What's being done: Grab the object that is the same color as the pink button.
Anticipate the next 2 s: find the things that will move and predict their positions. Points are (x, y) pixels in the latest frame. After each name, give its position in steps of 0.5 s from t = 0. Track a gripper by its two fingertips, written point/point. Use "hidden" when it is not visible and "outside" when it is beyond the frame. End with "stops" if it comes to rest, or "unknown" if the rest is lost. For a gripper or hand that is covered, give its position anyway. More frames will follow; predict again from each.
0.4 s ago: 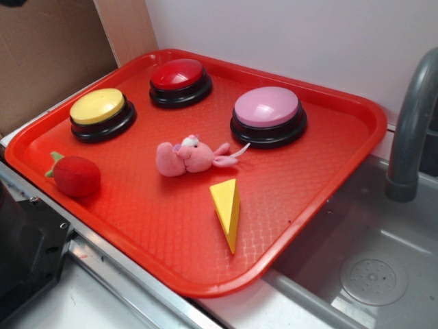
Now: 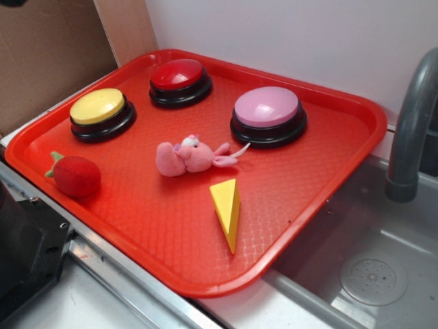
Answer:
robot's right gripper: outside (63, 13)/(75, 35) (143, 54)/(149, 85) (181, 117)/(186, 148) (197, 152)/(202, 177)

